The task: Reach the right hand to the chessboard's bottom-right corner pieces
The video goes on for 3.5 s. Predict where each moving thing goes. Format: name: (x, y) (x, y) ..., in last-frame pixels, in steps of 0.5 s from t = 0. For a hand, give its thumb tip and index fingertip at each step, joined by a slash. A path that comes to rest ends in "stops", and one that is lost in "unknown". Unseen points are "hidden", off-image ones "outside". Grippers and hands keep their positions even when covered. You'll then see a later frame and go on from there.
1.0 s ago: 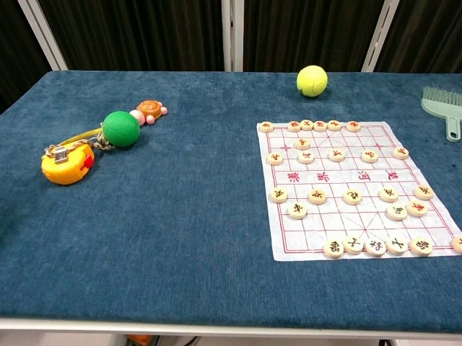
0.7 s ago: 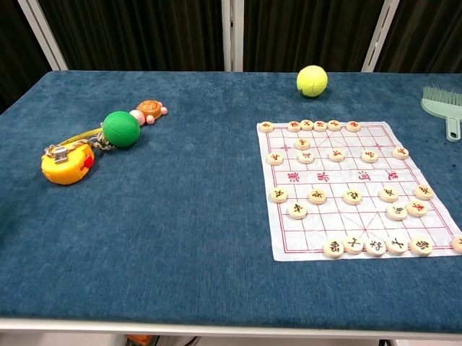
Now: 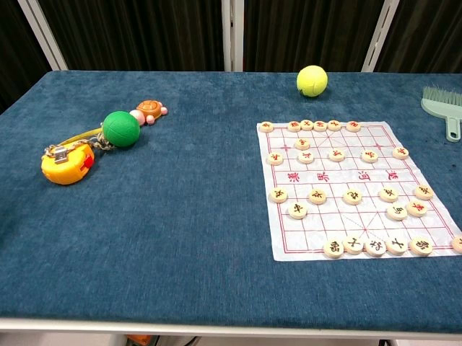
round wooden chess piece: (461, 244) (461, 244) (461, 244) (461, 244) (461, 243) (461, 234) (459, 224) (456, 223)
black right robot hand: outside outside (461, 244)/(458, 214) (461, 250)/(454, 224) (461, 251)/(453, 231) (461, 242)/(455, 225) (461, 232)/(453, 214) (461, 232)/(450, 213)

